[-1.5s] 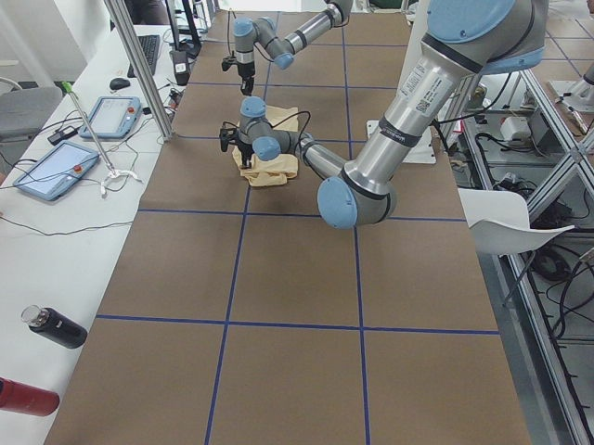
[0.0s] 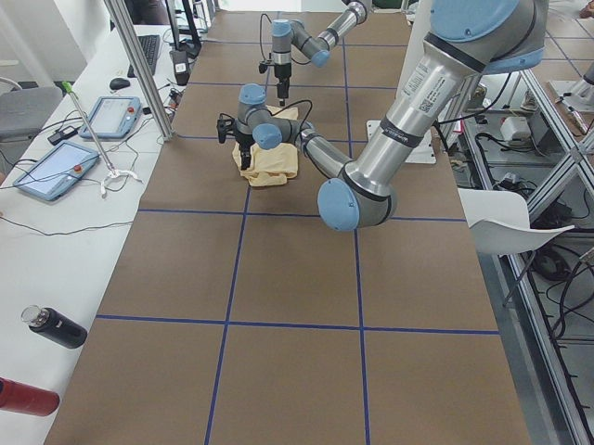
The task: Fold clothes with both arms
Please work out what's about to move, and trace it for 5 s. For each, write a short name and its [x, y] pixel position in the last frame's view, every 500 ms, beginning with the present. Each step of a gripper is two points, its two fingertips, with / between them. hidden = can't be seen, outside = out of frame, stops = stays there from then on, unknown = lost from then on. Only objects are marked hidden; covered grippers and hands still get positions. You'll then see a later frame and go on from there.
pale yellow shirt: [269, 146] [269, 146] [269, 146] [269, 146] [269, 146] [270, 145] [278, 138] [286, 130] [296, 125] [306, 122] [317, 120]
robot's left gripper: [244, 169]/[242, 151] [244, 166]/[242, 148] [244, 164]/[243, 145] [245, 169]/[244, 150] [246, 173]/[245, 155] [247, 175]/[245, 157] [247, 175]/[245, 156] [247, 173]/[245, 155] [247, 173]/[245, 155] [247, 174]/[245, 156] [258, 167]/[256, 148]
robot's right gripper: [282, 105]/[286, 98] [289, 112]/[292, 104] [291, 114]/[294, 106] [292, 114]/[294, 106] [292, 114]/[294, 107] [293, 113]/[294, 111] [294, 109]/[294, 109] [311, 97]/[311, 97] [339, 92]/[339, 92] [363, 92]/[363, 91] [354, 93]/[356, 89]

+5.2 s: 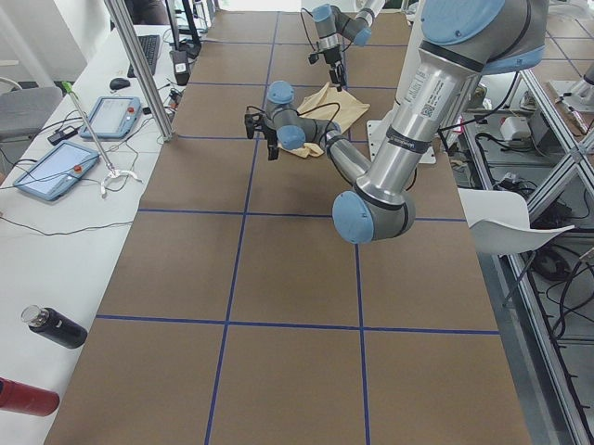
pale yellow shirt: [320, 119] [320, 119] [320, 119] [320, 119] [320, 119] [320, 119] [320, 119] [319, 120] [313, 125] [307, 130] [296, 134]
robot's left gripper: [268, 161]/[265, 142] [302, 151]/[294, 132] [317, 152]/[308, 135] [318, 157]/[309, 139] [320, 158]/[311, 141] [321, 157]/[313, 142] [318, 154]/[315, 146] [314, 149]/[313, 148] [295, 150]/[294, 150] [272, 152]/[272, 151] [253, 150]/[253, 149]
robot's right gripper: [343, 92]/[346, 87] [314, 89]/[320, 84] [308, 89]/[314, 85] stops

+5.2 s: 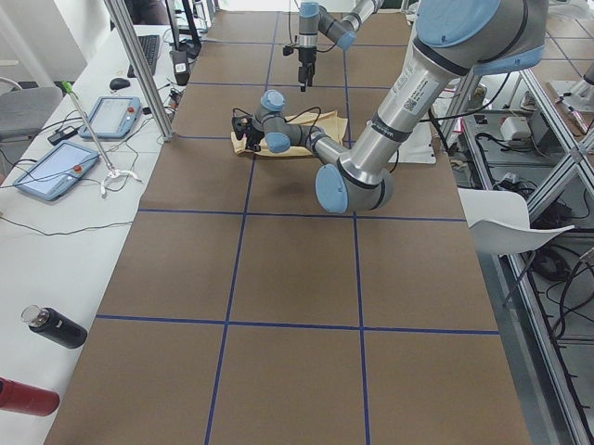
robot's left gripper: [248, 149]/[248, 148] [239, 145]/[239, 144] [240, 151]/[238, 137] [249, 158]/[245, 137] [252, 159]/[248, 139] stops
robot's right gripper: [303, 92]/[309, 87] [303, 92]/[309, 87] [304, 95]/[307, 89] [311, 107]/[310, 98] [322, 120]/[318, 108] [326, 124]/[321, 111] [324, 121]/[318, 108] [320, 117]/[314, 104] [315, 112]/[309, 99] [306, 115]/[300, 102] [299, 124]/[293, 112]

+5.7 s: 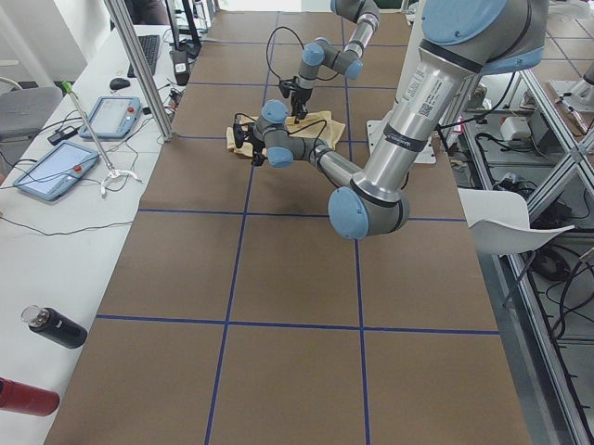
robot's right gripper: [296, 123]/[293, 117] [295, 124]/[292, 117] [294, 124]/[292, 118] [290, 120]/[290, 119] [288, 116]/[288, 115] [291, 109]/[291, 107] [292, 111]/[287, 99] [275, 117]/[271, 104] [267, 123]/[264, 110] [266, 123]/[262, 109] [262, 117]/[258, 102]

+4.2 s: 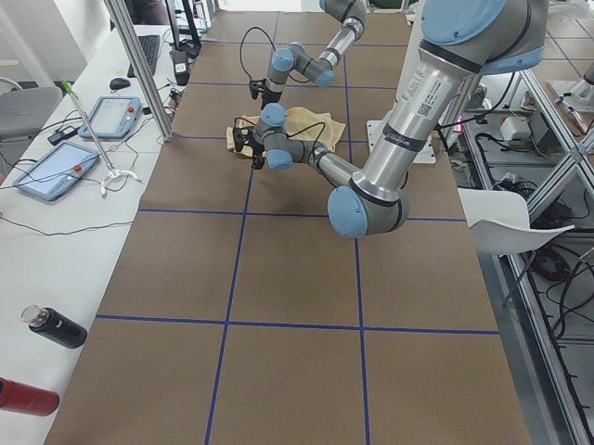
robot's left gripper: [253, 167]/[250, 147] [253, 167]/[249, 147] [253, 165]/[249, 146] [253, 165]/[249, 145] [257, 156]/[254, 136] [282, 152]/[278, 131] [309, 158]/[304, 138] [323, 157]/[317, 142] [328, 157]/[322, 143] [331, 159]/[326, 145] [332, 158]/[328, 147]
robot's right gripper: [267, 124]/[263, 110] [264, 121]/[260, 107] [260, 111]/[256, 97] [254, 102]/[250, 89] [262, 101]/[257, 90] [281, 99]/[279, 90] [290, 100]/[290, 92] stops

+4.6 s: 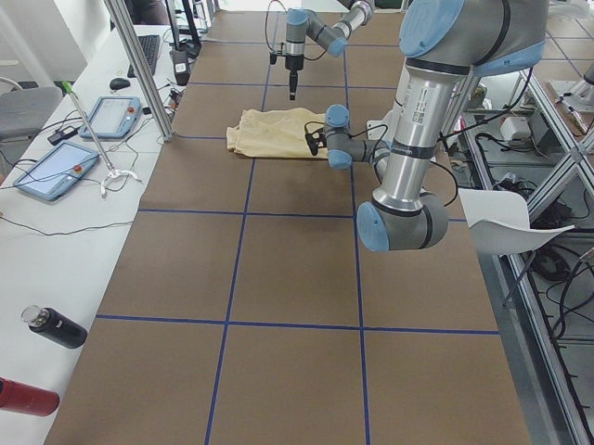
robot's left gripper: [332, 159]/[326, 146] [333, 157]/[330, 149] [333, 154]/[333, 153] [333, 148]/[332, 148] stops
robot's right gripper: [292, 100]/[293, 93] [292, 100]/[293, 93] [293, 100]/[293, 93] [297, 103]/[298, 95] [310, 114]/[314, 105] [324, 120]/[330, 109] [332, 125]/[337, 113] [330, 125]/[336, 114] [327, 125]/[333, 114] stops

